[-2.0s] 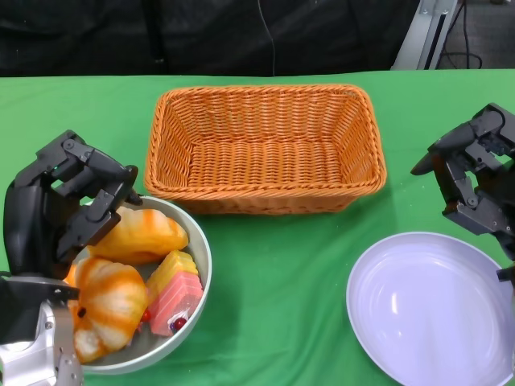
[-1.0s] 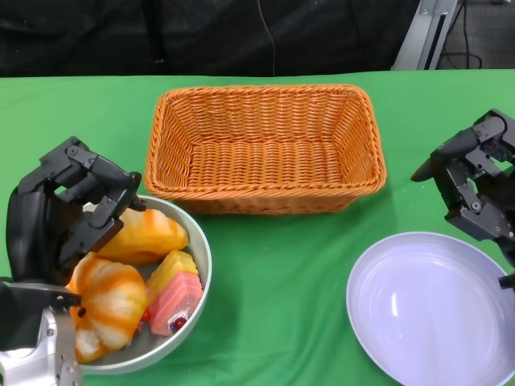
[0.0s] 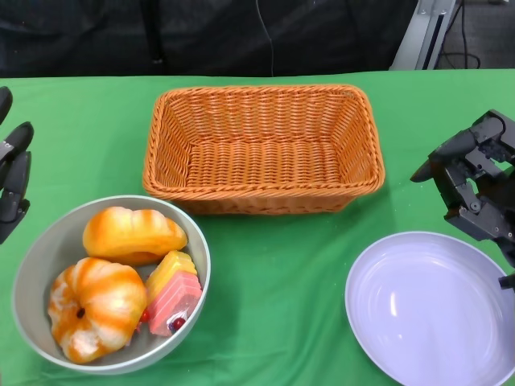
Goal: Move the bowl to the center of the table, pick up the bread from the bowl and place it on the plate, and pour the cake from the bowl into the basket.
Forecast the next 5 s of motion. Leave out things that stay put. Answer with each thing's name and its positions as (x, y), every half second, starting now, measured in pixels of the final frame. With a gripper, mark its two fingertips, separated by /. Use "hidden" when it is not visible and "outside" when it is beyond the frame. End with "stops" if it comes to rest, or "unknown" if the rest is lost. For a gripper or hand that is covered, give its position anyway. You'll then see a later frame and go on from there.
pale grey-green bowl: (112, 285) (112, 285) (112, 285) (112, 285) (116, 284) (119, 284) (123, 283) (137, 282) (157, 281) (176, 282) (202, 287)
golden ring-shaped bread: (135, 236) (135, 236) (135, 236) (135, 236) (138, 235) (141, 235) (143, 234) (155, 233) (170, 232) (183, 233) (202, 238)
orange-striped ring-shaped bread: (98, 310) (98, 310) (98, 310) (98, 310) (101, 309) (104, 308) (106, 307) (122, 308) (140, 307) (159, 309) (185, 317)
pink cake slice: (175, 303) (175, 303) (175, 303) (175, 303) (178, 303) (181, 302) (184, 302) (199, 299) (216, 296) (235, 293) (260, 294)
yellow cake slice: (169, 279) (169, 279) (169, 279) (169, 279) (172, 279) (175, 278) (178, 277) (191, 274) (207, 270) (222, 269) (244, 270)
left gripper: (28, 153)/(8, 90) (19, 169)/(2, 132) (27, 189)/(4, 159) (35, 204)/(9, 184) (46, 204)/(19, 184) (58, 204)/(29, 184) (69, 203)/(39, 183) (82, 206)/(56, 187) (101, 207)/(78, 189) (120, 216)/(98, 198) (145, 231)/(127, 209)

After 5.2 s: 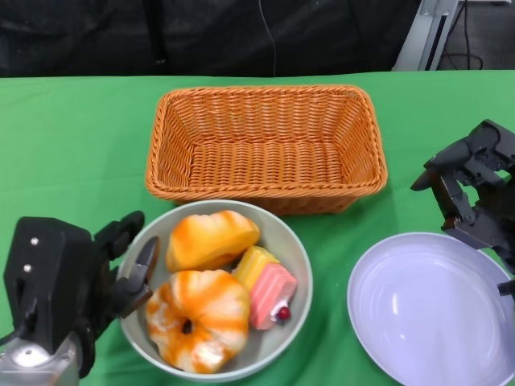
pale grey-green bowl: (215, 290) (241, 298) (243, 298) stops
golden ring-shaped bread: (212, 241) (235, 249) (237, 249) (240, 250) stops
orange-striped ring-shaped bread: (198, 321) (224, 330) (225, 330) stops
pink cake slice: (272, 296) (298, 303) (300, 304) stops
yellow cake slice: (254, 271) (278, 277) (280, 278) stops
left gripper: (156, 238)/(142, 215) (181, 249)/(168, 223) (160, 231)/(150, 201) (140, 214)/(131, 180) (122, 201)/(117, 166) (119, 208)/(122, 184) (116, 214)/(126, 202) (117, 216)/(127, 204) (121, 219)/(131, 207) (127, 220)/(136, 207) (132, 217)/(141, 206)
right gripper: (430, 169)/(412, 188) (429, 172)/(410, 190) (429, 172)/(409, 190) (429, 173)/(409, 191) (426, 176)/(407, 189) (411, 192)/(396, 180) (396, 208)/(385, 170) (365, 239)/(336, 168) (335, 238)/(299, 164) (300, 240)/(257, 168) (272, 259)/(221, 189)

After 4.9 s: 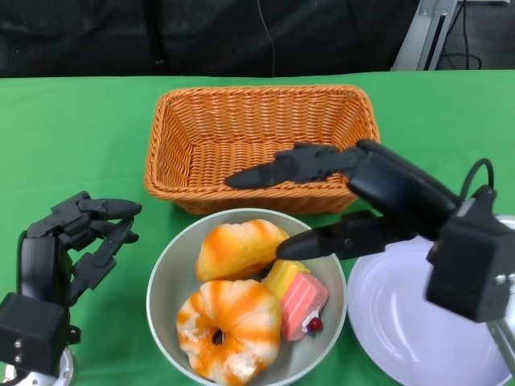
left gripper: (131, 219)/(140, 207) (133, 213)/(142, 202) (139, 215)/(147, 205) (143, 216)/(149, 207) (145, 222)/(150, 212) (146, 222)/(153, 211) (137, 217)/(145, 205) (141, 214)/(150, 203) (143, 213)/(153, 203) (145, 210)/(154, 198) (147, 209)/(157, 197)
right gripper: (277, 253)/(225, 182) (260, 276)/(210, 209) (256, 296)/(203, 232) (252, 307)/(199, 245) (250, 297)/(200, 235) (254, 288)/(207, 229) (260, 281)/(218, 225) (261, 275)/(220, 215) (258, 272)/(219, 210) (254, 274)/(214, 212) (248, 273)/(210, 213)

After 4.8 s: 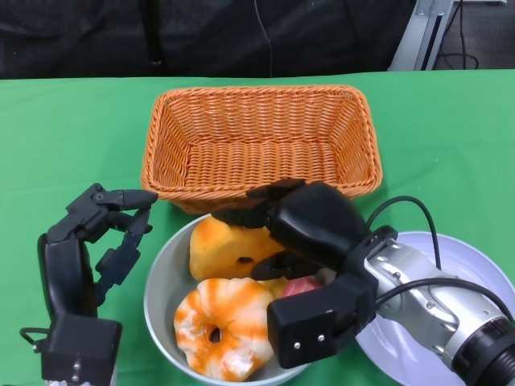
golden ring-shaped bread: (237, 248) (234, 249) (234, 251) (234, 253) (238, 253) (237, 254) (236, 245) (242, 228) (252, 208) (261, 189) (306, 179)
yellow cake slice: (279, 284) (277, 285) (279, 284) (281, 282) (285, 288) (285, 289) (285, 282) (285, 278) stops
left gripper: (147, 208)/(157, 196) (147, 211)/(157, 199) (146, 212)/(156, 200) (146, 214)/(156, 202) (145, 215)/(154, 203) (145, 215)/(154, 204) (144, 216)/(153, 205) (142, 216)/(152, 205) (140, 216)/(150, 205) (138, 216)/(148, 204) (133, 216)/(143, 205)
right gripper: (251, 275)/(212, 213) (243, 269)/(207, 213) (241, 265)/(205, 218) (240, 263)/(204, 222) (243, 264)/(208, 224) (242, 262)/(209, 222) (243, 250)/(211, 212) (252, 231)/(222, 194) (264, 213)/(237, 174) (276, 195)/(253, 153) (324, 185)/(305, 138)

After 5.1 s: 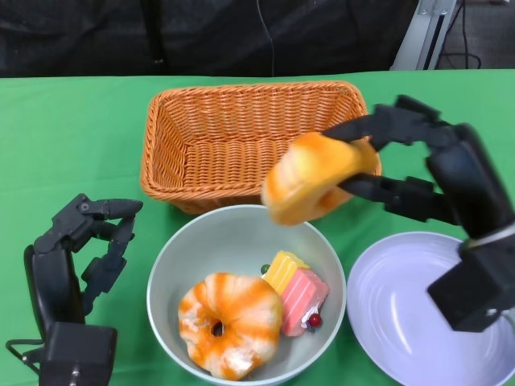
golden ring-shaped bread: (319, 178) (365, 200) (397, 224) (415, 250) (421, 277) (423, 288) (422, 290) (413, 288) (408, 284) (412, 287) (412, 287)
right gripper: (338, 184)/(320, 135) (385, 205)/(368, 154) (418, 226)/(401, 177) (434, 249)/(418, 200) (438, 272)/(422, 227) (437, 280)/(422, 239) (435, 283)/(418, 240) (428, 282)/(409, 234) (418, 261)/(404, 203) (398, 239)/(381, 168) (355, 270)/(314, 200)

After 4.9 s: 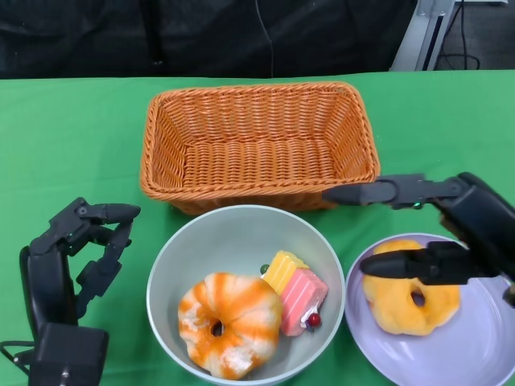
left gripper: (130, 221)/(139, 210) (132, 224)/(142, 212) (134, 225)/(144, 213) (138, 225)/(148, 212) (139, 224)/(149, 211) (137, 220)/(147, 208) (136, 217)/(146, 205) (137, 219)/(146, 207) (139, 222)/(149, 210) stops
right gripper: (360, 265)/(323, 195) (331, 288)/(281, 223) (325, 317)/(264, 265) (309, 328)/(246, 290) (301, 337)/(237, 306) (300, 343)/(237, 318) (299, 350)/(238, 331) (295, 354)/(235, 339) (291, 356)/(230, 340) (288, 358)/(226, 341) (286, 359)/(224, 342)

